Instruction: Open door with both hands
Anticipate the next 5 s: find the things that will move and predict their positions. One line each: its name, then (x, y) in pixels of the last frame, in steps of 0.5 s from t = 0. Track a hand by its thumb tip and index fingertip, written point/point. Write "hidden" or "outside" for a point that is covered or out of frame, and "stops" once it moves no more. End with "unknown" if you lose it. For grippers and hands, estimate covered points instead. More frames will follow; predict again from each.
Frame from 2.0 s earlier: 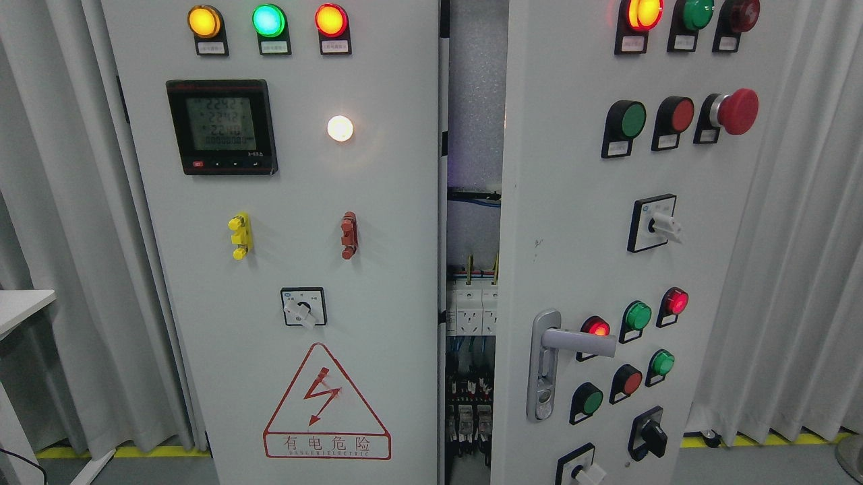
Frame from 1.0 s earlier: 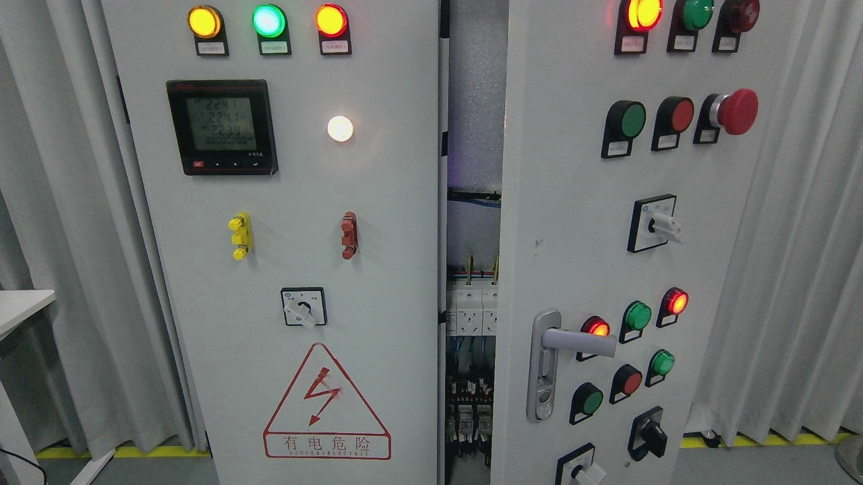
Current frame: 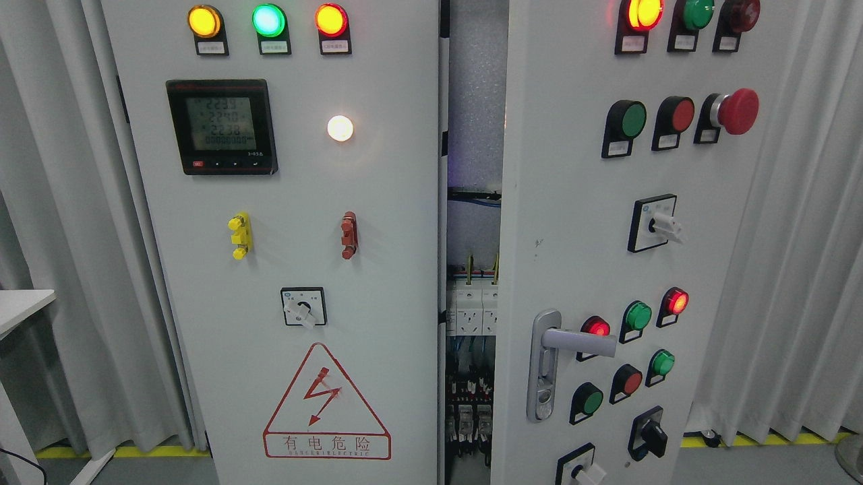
left robot hand: outside outside outside outside (320, 455)/(392, 458) (326, 366)/(402, 378) (334, 282)/(417, 297) (356, 249)/(439, 264) (363, 196)/(461, 213) (374, 143)/(481, 166) (408, 145)/(511, 175)

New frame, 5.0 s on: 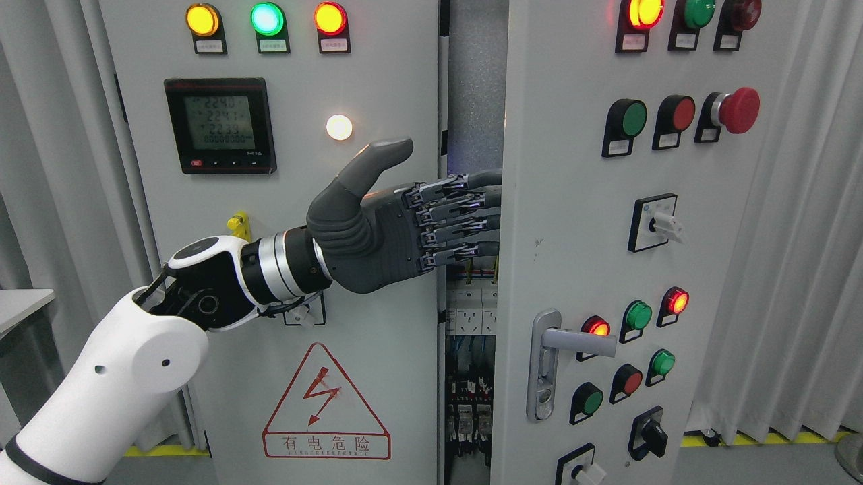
grey cabinet door with handle and buttons: (620, 232) (620, 232) (620, 232) (631, 232) (659, 233) (688, 234) (760, 242) (779, 261) stops
left robot hand: (409, 145)/(511, 175) (433, 162)/(531, 195) (446, 155)/(545, 193) (470, 137)/(568, 179) (524, 140)/(620, 183) (577, 143)/(673, 186) (670, 156)/(777, 211) (768, 182)/(861, 242) (845, 187)/(862, 240) (862, 185)/(862, 236) (862, 187)/(862, 238)

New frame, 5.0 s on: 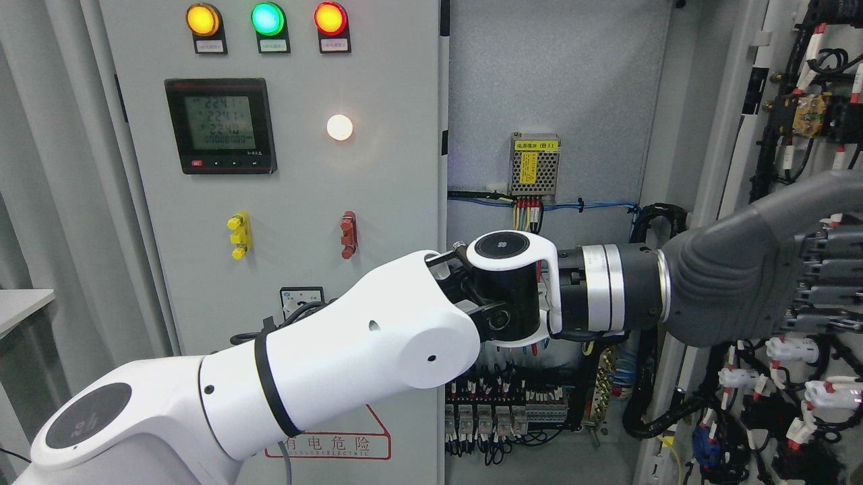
left robot hand: (862, 187)/(862, 238) (862, 201)/(862, 252) (792, 241)/(823, 286) (723, 281)/(784, 320) outside outside outside outside outside outside outside

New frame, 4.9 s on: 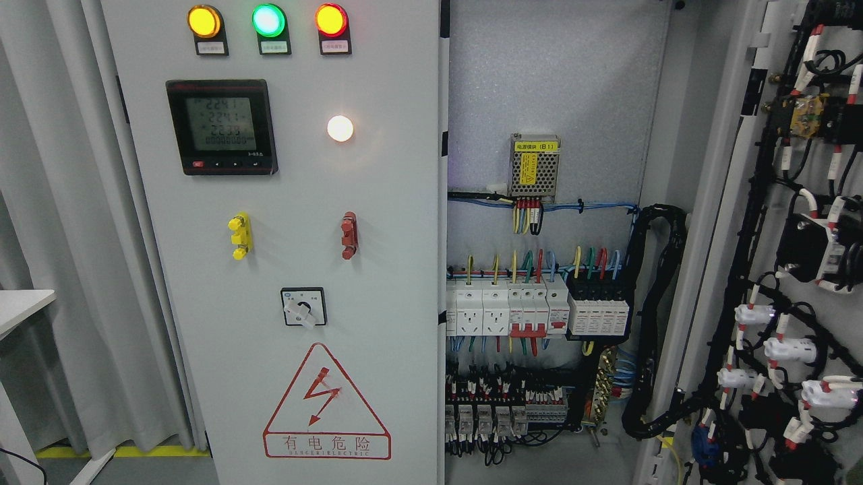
right robot hand: outside outside (526, 384)/(508, 330) (529, 309)/(502, 262) (523, 264)/(490, 232) (511, 243)/(476, 221) (500, 231)/(463, 215) (488, 222)/(449, 210) (482, 218)/(444, 209) (476, 215)/(438, 208) (476, 212)/(435, 206)

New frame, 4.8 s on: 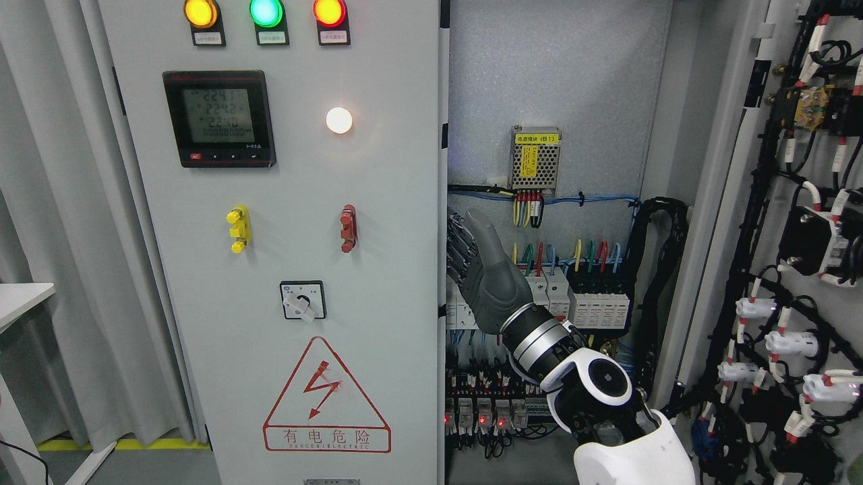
grey cabinet door with meter and warning sign: (295, 232) (295, 232) (295, 232) (295, 232) (295, 232) (295, 232) (293, 232) (284, 232) (246, 230) (208, 229) (152, 231)
right robot hand: (472, 213)/(434, 207) (482, 211)/(435, 204) (487, 210)/(435, 203) (492, 211)/(434, 202) (497, 213)/(434, 202) (502, 214)/(434, 202) (506, 215)/(434, 203) (505, 218)/(434, 206) (501, 226)/(431, 212) (498, 233)/(429, 218) (469, 253)/(397, 241)

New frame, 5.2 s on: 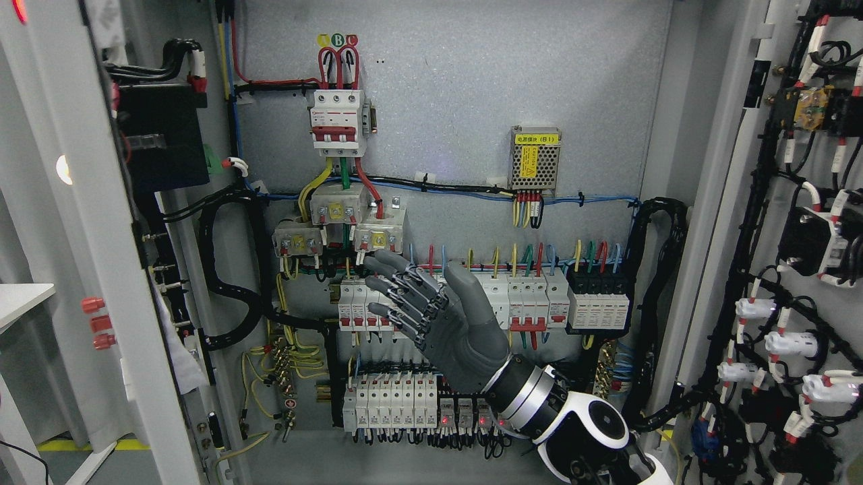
grey cabinet door with meter and warning sign: (124, 232) (111, 232) (111, 232) (111, 232) (109, 233) (104, 240) (98, 246) (94, 253) (89, 260) stops
right robot hand: (450, 265)/(376, 255) (388, 311)/(313, 294) (341, 346)/(251, 331) (305, 380)/(204, 371) (272, 406)/(161, 404) (255, 404)/(138, 411) (238, 402)/(115, 418) (215, 411)/(94, 430) (189, 423)/(72, 444) (168, 438)/(54, 463) (158, 444)/(52, 472)

